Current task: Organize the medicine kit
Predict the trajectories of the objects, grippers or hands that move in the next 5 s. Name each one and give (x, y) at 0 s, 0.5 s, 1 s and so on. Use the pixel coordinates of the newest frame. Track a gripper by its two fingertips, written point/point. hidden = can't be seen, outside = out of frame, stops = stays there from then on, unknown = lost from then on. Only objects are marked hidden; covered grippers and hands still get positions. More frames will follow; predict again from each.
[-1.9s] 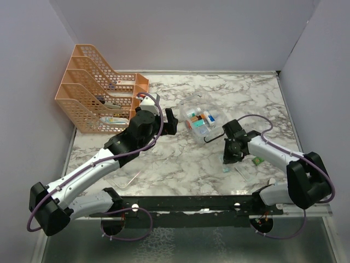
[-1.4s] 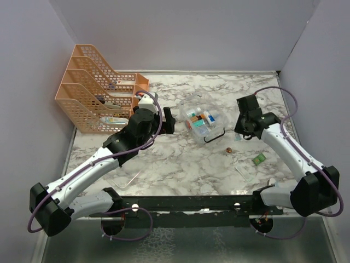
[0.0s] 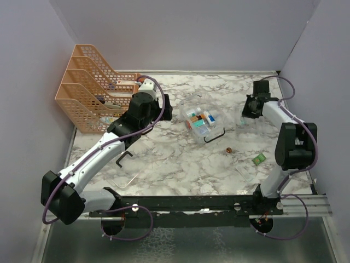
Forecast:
white bandage strip: (243, 173) (243, 173) (243, 173) (243, 173) (243, 173) (243, 173) (239, 174) (235, 176) (231, 177) (225, 176) (219, 175)
robot's left gripper: (152, 107)/(171, 108) (154, 106)/(173, 108) (152, 105)/(172, 106) (153, 109)/(172, 110) (154, 117)/(172, 117) stops
robot's right gripper: (244, 115)/(244, 115) (241, 117)/(242, 117) (241, 121)/(247, 123) (245, 138)/(255, 145) (242, 151)/(253, 159) (239, 158)/(251, 168) (229, 164)/(244, 174) (225, 167)/(237, 175) (229, 164)/(244, 173) (223, 173)/(237, 182) (212, 163)/(222, 173)

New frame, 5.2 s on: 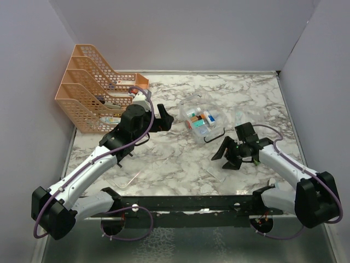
white bandage strip: (216, 175) (215, 175) (209, 175) (207, 175) (212, 170) (227, 154) (248, 130) (247, 121) (242, 118) (243, 120) (243, 122)
robot's left gripper: (155, 118)/(173, 118) (155, 118)/(173, 118) (155, 118)/(173, 118) (155, 118)/(173, 118) (155, 119)/(172, 119) (155, 118)/(172, 118) (155, 116)/(173, 116) (157, 110)/(175, 111) (157, 103)/(175, 105) stops
robot's right gripper: (213, 159)/(222, 167) (214, 170)/(223, 174) (213, 175)/(216, 176) (207, 172)/(211, 174) (209, 171)/(210, 171) (229, 149)/(230, 149) (252, 127)/(253, 127) (247, 118)/(248, 118) (243, 115)/(243, 115) (243, 119)/(244, 119) (244, 117)/(249, 119)

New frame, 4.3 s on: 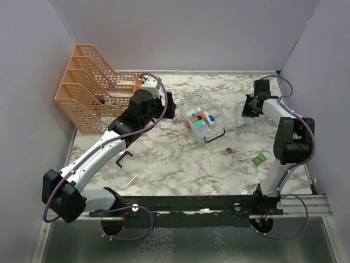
small green box: (259, 159) (259, 159) (259, 159) (259, 159) (259, 159) (259, 159) (258, 159) (256, 152) (253, 141) (251, 134) (248, 134)
robot's right gripper: (242, 115)/(243, 115) (242, 119)/(247, 121) (251, 115)/(258, 117) (256, 139)/(268, 149) (261, 149)/(271, 160) (258, 154)/(267, 165) (257, 156)/(262, 162) (254, 154)/(258, 159) (253, 137)/(255, 142) (252, 129)/(252, 135) (248, 132)/(248, 137)

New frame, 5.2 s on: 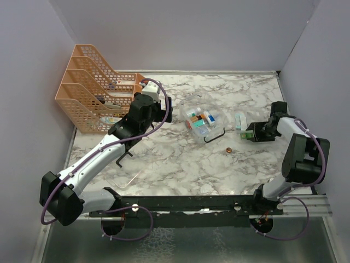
small round copper-red tin: (229, 150) (229, 150) (229, 150) (229, 150) (229, 150) (229, 150) (230, 150) (234, 147) (253, 134) (264, 126) (263, 126)
robot's left gripper: (152, 105)/(171, 108) (152, 105)/(171, 108) (154, 99)/(174, 102) (156, 101)/(176, 104) (158, 102)/(177, 104) (159, 101)/(178, 103) (159, 101)/(178, 103) (158, 101)/(177, 103) stops
robot's right gripper: (247, 131)/(248, 139) (249, 126)/(251, 136) (238, 122)/(247, 131) (230, 131)/(239, 136) (227, 146)/(235, 149) (227, 148)/(234, 151) (229, 148)/(234, 151) (230, 145)/(234, 147) (249, 127)/(254, 130) (265, 125)/(269, 128) (263, 124)/(267, 127)

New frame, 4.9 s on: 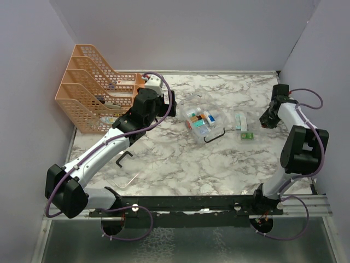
robot's right gripper: (264, 124)/(267, 127) (261, 125)/(265, 128) (260, 124)/(265, 128) (260, 123)/(266, 127) (252, 117)/(259, 120) (247, 124)/(252, 125) (247, 124)/(252, 125) (246, 124)/(252, 125) (245, 125)/(251, 126) (244, 124)/(254, 125) (244, 124)/(250, 125)

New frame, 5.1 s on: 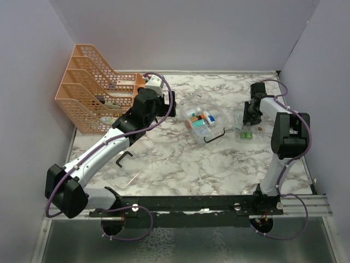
teal sachet: (237, 121) (237, 119) (240, 113) (242, 108) (214, 99) (193, 104) (192, 111) stops
white bandage strip: (240, 122) (240, 119) (243, 115) (246, 110) (219, 102) (198, 106) (197, 113) (196, 114) stops
small green box: (246, 135) (243, 134) (246, 131) (249, 128) (227, 119) (211, 119) (211, 124) stops
small round copper-red tin: (260, 129) (258, 129) (262, 127) (266, 123) (240, 108) (220, 106) (218, 111) stops
clear plastic divider tray: (249, 124) (248, 123) (251, 119) (254, 115) (227, 104) (206, 106) (205, 112) stops
robot's left gripper: (156, 100)/(175, 103) (156, 101)/(175, 104) (156, 108)/(175, 109) (154, 115)/(173, 114) (152, 115)/(171, 114) (145, 117)/(165, 115) (145, 117)/(165, 115) (144, 117)/(164, 115) (144, 117)/(164, 115) (143, 121)/(163, 118) (118, 147)/(133, 137)
robot's right gripper: (245, 124)/(250, 125) (246, 123)/(249, 123) (249, 119)/(252, 120) (252, 114)/(255, 115) (233, 98)/(237, 98) (200, 107)/(203, 106) (203, 112)/(206, 111) (200, 114)/(203, 112) (200, 114)/(203, 112) (197, 109)/(206, 106) (194, 107)/(203, 105)

